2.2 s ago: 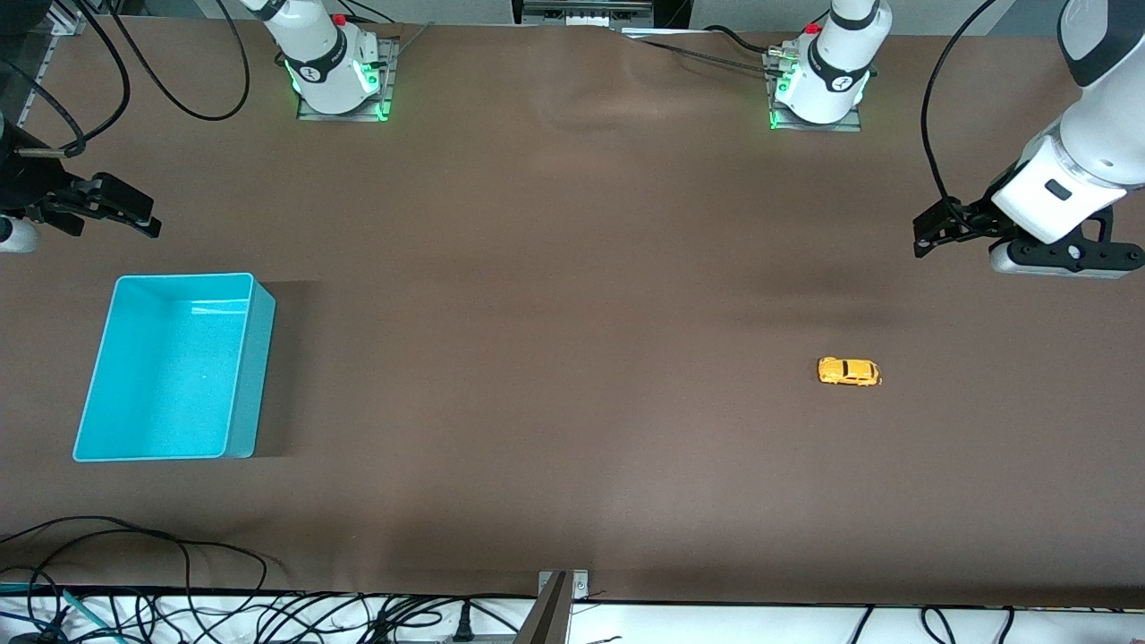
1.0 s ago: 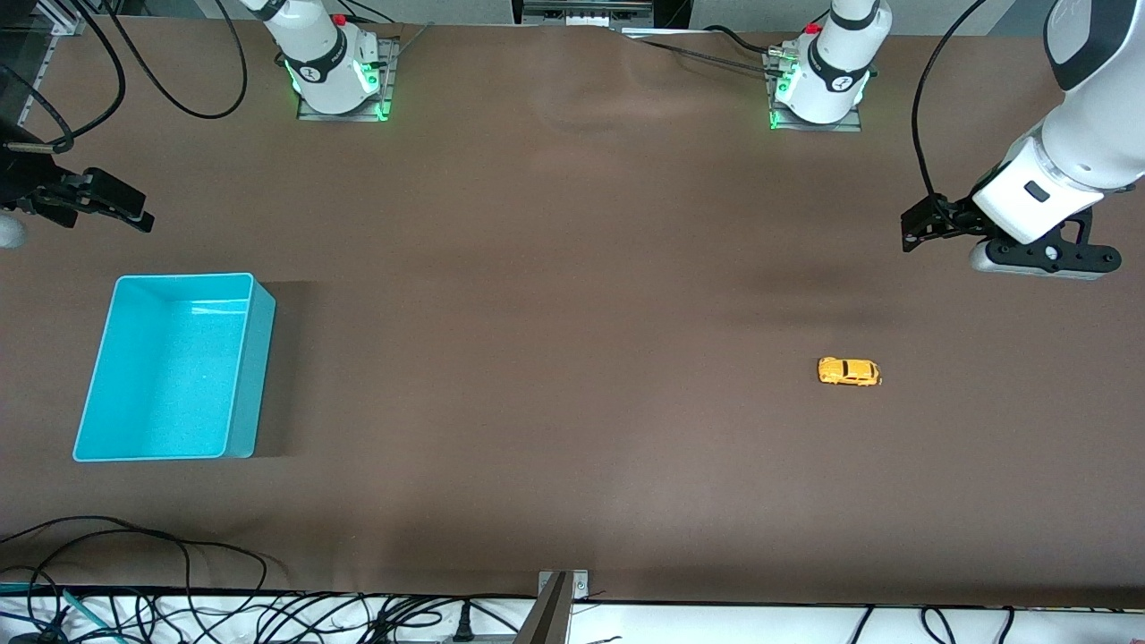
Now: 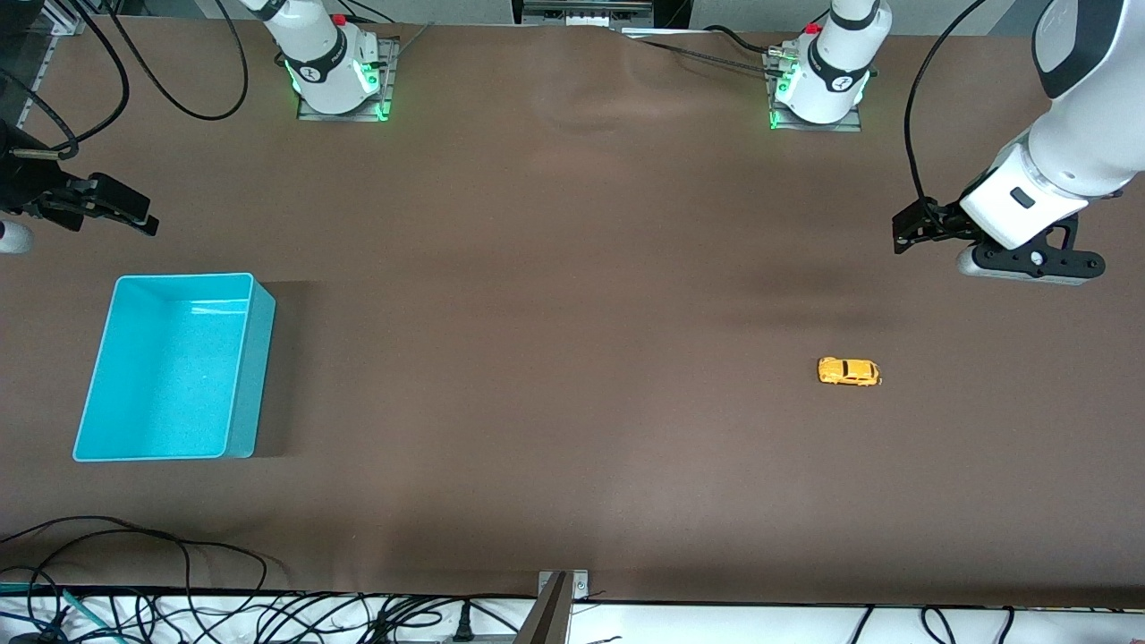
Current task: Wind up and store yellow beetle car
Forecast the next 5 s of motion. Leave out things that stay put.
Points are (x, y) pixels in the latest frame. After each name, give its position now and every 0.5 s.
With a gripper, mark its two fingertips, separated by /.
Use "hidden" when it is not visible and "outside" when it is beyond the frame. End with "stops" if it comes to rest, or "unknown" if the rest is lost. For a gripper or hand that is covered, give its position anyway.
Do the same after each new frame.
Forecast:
robot's left gripper: (900, 246)/(968, 252) (900, 246)/(968, 252) (900, 246)/(968, 252) (900, 246)/(968, 252) (900, 246)/(967, 252) (899, 245)/(967, 253) (903, 243)/(967, 267) (926, 248)/(974, 290) (901, 277)/(929, 327) (874, 334)/(885, 382) (860, 347)/(865, 393)

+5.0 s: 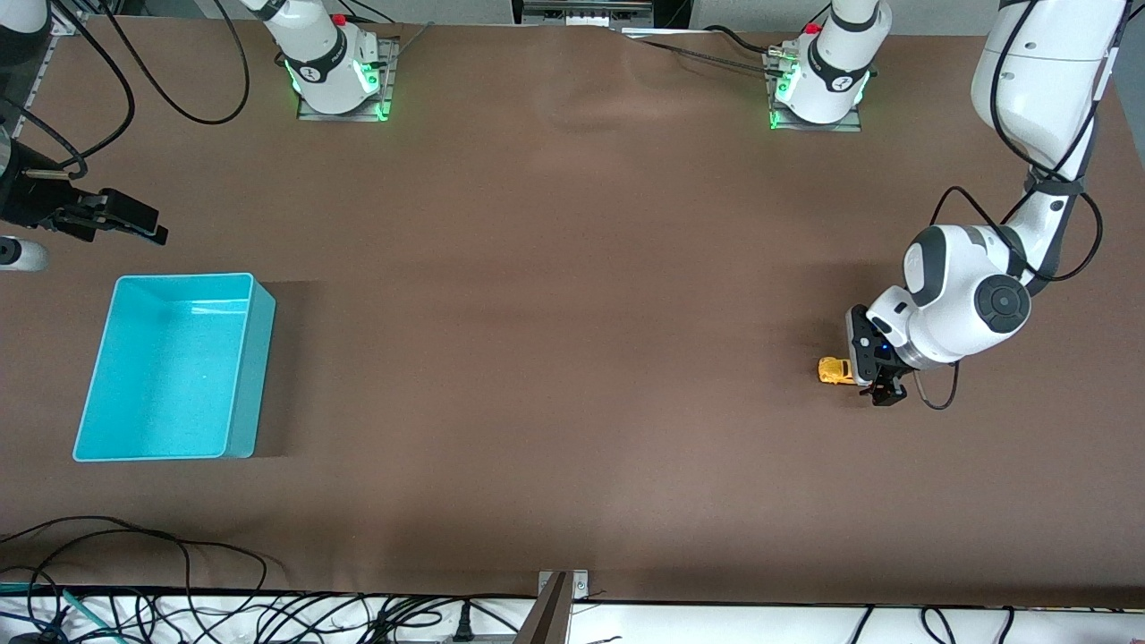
yellow beetle toy car: (850, 370) (850, 370) (850, 370) (848, 370) (859, 370) (915, 366) (961, 363) (961, 363) (961, 363) (822, 354) (570, 337)
robot's left gripper: (860, 346)/(866, 393) (857, 351)/(862, 392) (854, 362)/(857, 383) (852, 362)/(854, 383) (862, 362)/(865, 384) (921, 358)/(925, 379) (976, 355)/(981, 376) (990, 355)/(995, 376) (993, 349)/(1000, 380) (1015, 337)/(1028, 385) (1021, 323)/(1042, 373)

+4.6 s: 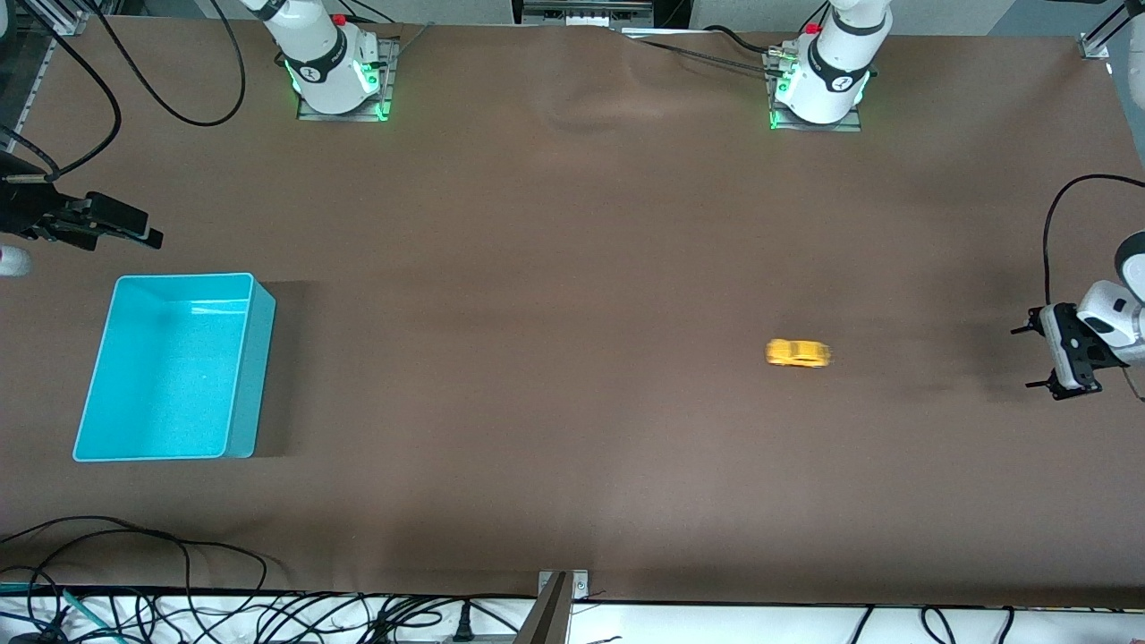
yellow beetle toy car: (798, 352) (531, 334) (326, 319) (311, 315) stops
robot's left gripper: (1018, 335)/(1032, 384) (1019, 322)/(1040, 372) (1012, 306)/(1041, 355) (1013, 297)/(1052, 343) (960, 276)/(1016, 308) (913, 241)/(983, 260) (923, 189)/(997, 204) stops
robot's right gripper: (97, 245)/(157, 243) (100, 248)/(160, 246) (105, 251)/(164, 249) (133, 258)/(192, 252) (172, 281)/(233, 262) (195, 308)/(248, 275) (228, 328)/(269, 286) (263, 329)/(293, 286) (289, 337)/(311, 293) (304, 339)/(320, 295) (310, 337)/(323, 293)

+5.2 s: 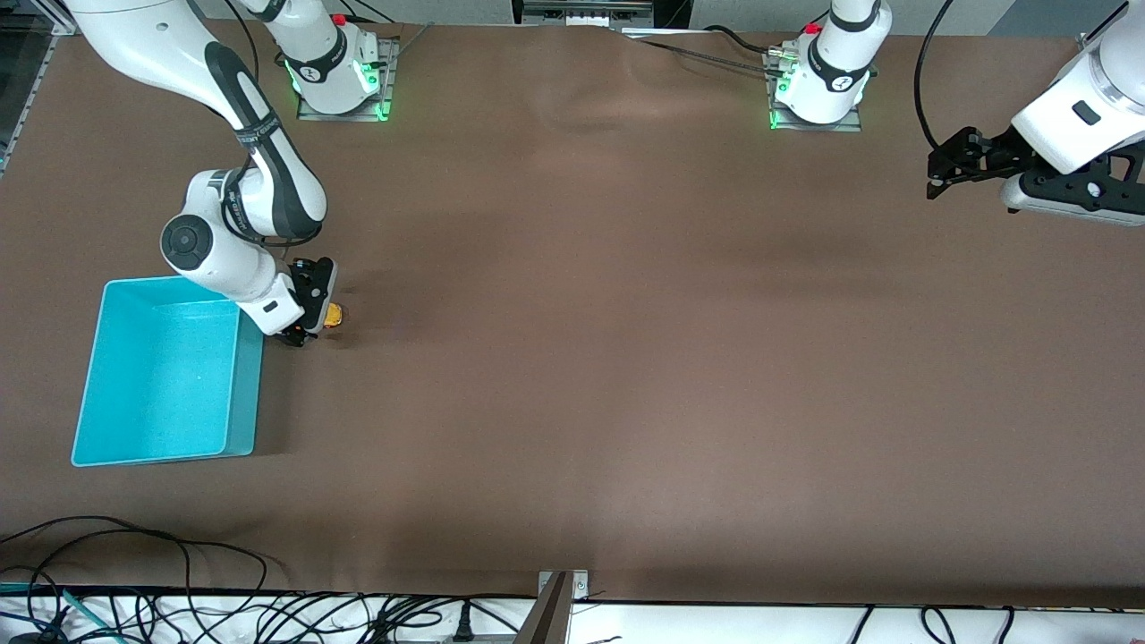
yellow beetle toy car: (311, 315) (310, 318) (310, 322) (302, 332) (263, 338) (195, 340) (183, 350) (196, 357) (202, 361) stops
robot's left gripper: (933, 192)/(1007, 204) (934, 192)/(1008, 204) (933, 192)/(1008, 204) (933, 192)/(1008, 204) (933, 192)/(1008, 204) (933, 192)/(1008, 204) (933, 192)/(1007, 204) (935, 192)/(1009, 204) (961, 195)/(1036, 203) (951, 197)/(1024, 206) (950, 198)/(1024, 207)
robot's right gripper: (311, 336)/(323, 292) (312, 336)/(322, 296) (314, 333)/(320, 310) (304, 345)/(310, 321) (264, 352)/(272, 324) (194, 356)/(202, 327) (186, 366)/(191, 339) (203, 371)/(207, 345) (209, 375)/(213, 350) (210, 378)/(214, 354) (204, 389)/(212, 343)

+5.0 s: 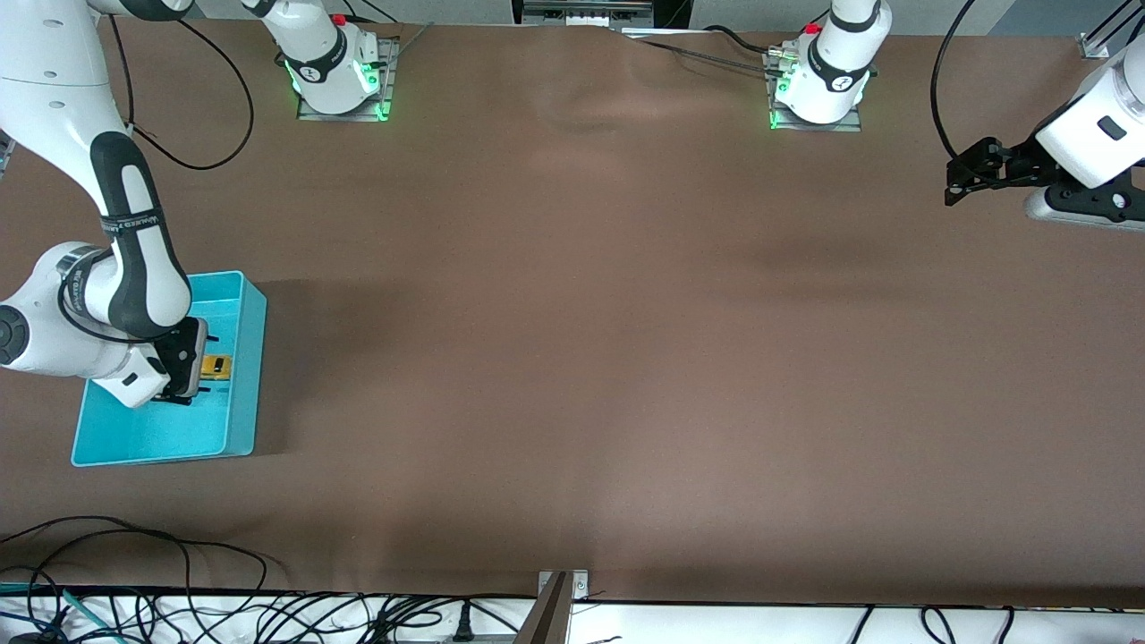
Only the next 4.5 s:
robot's left gripper: (950, 198)/(1024, 207) (949, 198)/(1022, 207) (928, 193)/(1001, 206) (922, 189)/(996, 202) stops
robot's right gripper: (205, 388)/(212, 344) (172, 396)/(183, 345) (126, 384)/(155, 331) (128, 371)/(176, 327) (137, 358)/(194, 329) (151, 321)/(214, 311) (185, 268)/(249, 270) (177, 250)/(241, 255) (169, 241)/(234, 247) (155, 208)/(222, 214)

